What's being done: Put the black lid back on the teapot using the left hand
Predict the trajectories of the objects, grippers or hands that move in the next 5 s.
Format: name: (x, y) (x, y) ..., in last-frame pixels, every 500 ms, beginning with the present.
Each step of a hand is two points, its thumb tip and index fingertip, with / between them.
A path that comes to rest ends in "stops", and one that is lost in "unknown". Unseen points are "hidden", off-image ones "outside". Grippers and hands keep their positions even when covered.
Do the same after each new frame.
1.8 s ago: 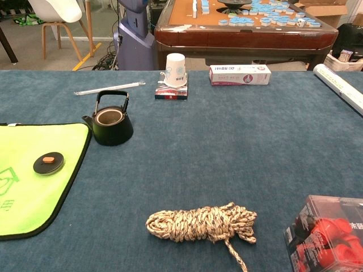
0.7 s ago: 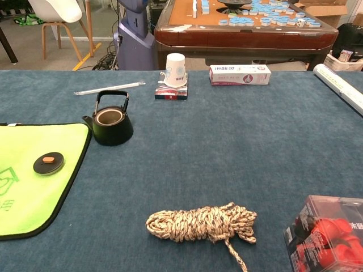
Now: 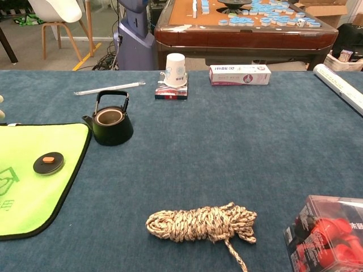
left hand: (0, 146)/(4, 117) (0, 155)/(30, 126) (15, 161)/(47, 132) (22, 164)/(52, 136) (29, 167)/(57, 140) (32, 171)/(59, 144) (34, 174)/(61, 147) (36, 176)/(64, 148) (36, 176)/(65, 148) (38, 179)/(65, 152) (37, 179)/(63, 154)
right hand: outside outside (362, 52)/(339, 6) (361, 60)/(332, 13) (358, 67)/(325, 21) (355, 70)/(322, 26) (357, 73)/(324, 28) (361, 75)/(327, 31) stops

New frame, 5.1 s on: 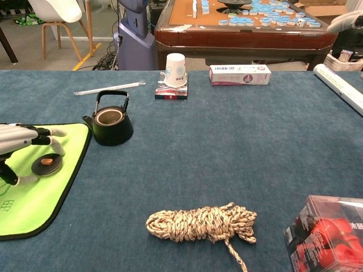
black teapot lid: (47, 165) (45, 167) (42, 163) (40, 150) (49, 135) (67, 127) (88, 121) (106, 116) (116, 110) (124, 106) (130, 103)
left hand: (37, 178)/(63, 154) (36, 180)/(61, 157) (32, 175)/(58, 152) (31, 163)/(57, 139) (39, 148)/(67, 125) (56, 139)/(84, 117) (78, 133)/(104, 112) (97, 126)/(122, 107) (108, 120)/(131, 102) (116, 114)/(138, 99) (123, 111)/(143, 96)
right hand: (361, 75)/(327, 31) (360, 75)/(327, 31) (357, 76)/(323, 32) (353, 77)/(320, 33) (354, 76)/(321, 32) (356, 74)/(323, 30) (359, 71)/(326, 27) (362, 69)/(329, 25) (362, 66)/(332, 23) (358, 63)/(331, 22) (356, 52)/(333, 9)

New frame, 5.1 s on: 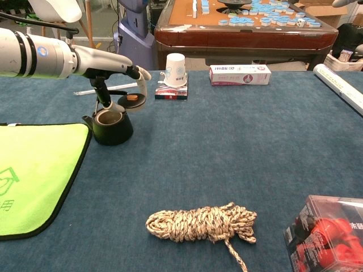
black teapot lid: (132, 102) (128, 100) (115, 96) (112, 98) (112, 98) (111, 101) (110, 104) (110, 107) (110, 109) (109, 113) (109, 114)
left hand: (124, 110)/(145, 96) (120, 107)/(141, 93) (107, 103)/(129, 91) (103, 105)/(125, 92) (104, 106)/(125, 93) (103, 108)/(124, 94) (102, 111)/(123, 97) (102, 114)/(123, 99) (100, 115)/(122, 100) (93, 115)/(117, 98) (84, 120)/(107, 101)
right hand: (356, 50)/(333, 6) (355, 50)/(332, 7) (347, 49)/(324, 5) (341, 49)/(318, 5) (340, 51)/(317, 8) (339, 52)/(317, 9) (340, 52)/(317, 9) (340, 51)/(318, 8) (339, 51)/(316, 8) (338, 52)/(315, 9) (337, 53)/(314, 9)

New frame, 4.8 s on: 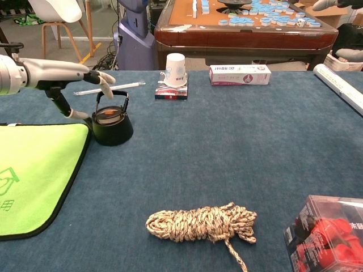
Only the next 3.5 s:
left hand: (88, 116)/(111, 98) (78, 125)/(102, 105) (79, 134)/(103, 113) (82, 138)/(104, 117) (82, 139)/(104, 119) (66, 133)/(91, 110) (7, 106)/(38, 75) outside
right hand: (336, 53)/(314, 9) (338, 54)/(314, 10) (345, 54)/(319, 7) (348, 56)/(323, 11) (353, 58)/(328, 13) (362, 57)/(337, 11) outside outside

